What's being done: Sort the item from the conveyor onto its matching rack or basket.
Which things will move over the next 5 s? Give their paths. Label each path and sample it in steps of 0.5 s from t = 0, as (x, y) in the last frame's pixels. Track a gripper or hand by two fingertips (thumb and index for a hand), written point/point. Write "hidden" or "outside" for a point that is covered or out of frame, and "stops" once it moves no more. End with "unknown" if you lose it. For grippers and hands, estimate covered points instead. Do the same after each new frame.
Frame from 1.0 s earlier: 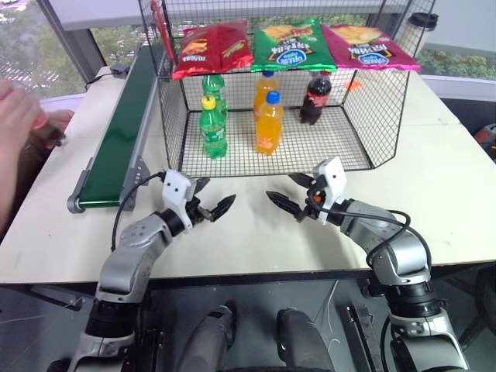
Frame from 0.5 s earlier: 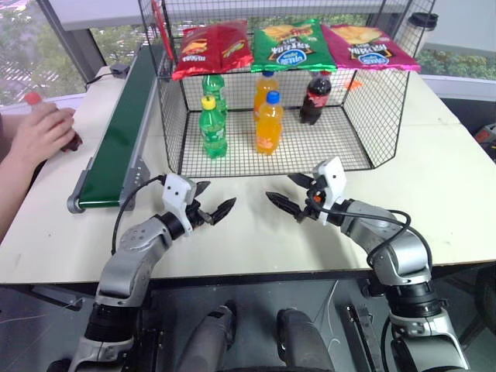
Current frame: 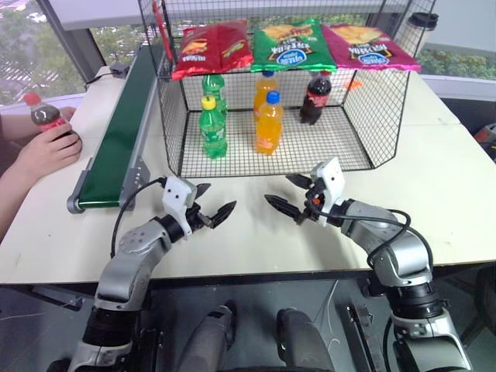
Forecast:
cola bottle with red cap: (55, 126) (55, 105) (118, 63) (130, 66) (122, 81) (115, 99) (102, 129) (93, 157) (115, 148) (186, 152) (245, 173)
left gripper: (211, 184)/(236, 201) (214, 182)/(240, 201) (213, 183)/(238, 202) (184, 173)/(214, 190) (138, 157)/(174, 171) (77, 172)/(118, 171) (84, 170)/(121, 170) (91, 165)/(130, 164) (120, 158)/(156, 160) (193, 163)/(218, 175) (248, 182)/(265, 200)
right gripper: (264, 195)/(285, 175) (263, 196)/(283, 177) (262, 194)/(283, 174) (259, 193)/(279, 170) (253, 193)/(272, 166) (246, 176)/(267, 150) (245, 174)/(267, 150) (248, 173)/(270, 149) (251, 170)/(274, 146) (253, 163)/(276, 140) (252, 169)/(274, 143)
hand on the left: (48, 130)/(71, 126) (50, 108)/(73, 104) (111, 63)/(135, 58) outside outside outside outside outside outside outside outside

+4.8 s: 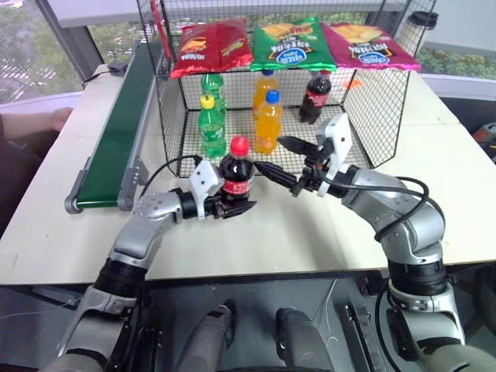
cola bottle with red cap: (236, 174) (258, 172) (266, 175) (269, 176) (271, 177) (298, 156) (328, 138) (334, 133) (332, 129) stops
left gripper: (241, 183)/(257, 202) (260, 181)/(277, 198) (268, 185)/(284, 203) (270, 185)/(285, 206) (266, 178)/(284, 207) (249, 172)/(268, 203) (232, 165)/(254, 192) (228, 162)/(254, 186) (231, 164)/(258, 186) stops
right gripper: (253, 162)/(277, 139) (250, 179)/(270, 150) (248, 173)/(271, 143) (250, 159)/(264, 143) (254, 154)/(265, 143) (286, 127)/(298, 119) (322, 107)/(335, 102) (329, 104)/(346, 99) (323, 100)/(347, 94) (319, 96)/(350, 91) (335, 119)/(367, 107)

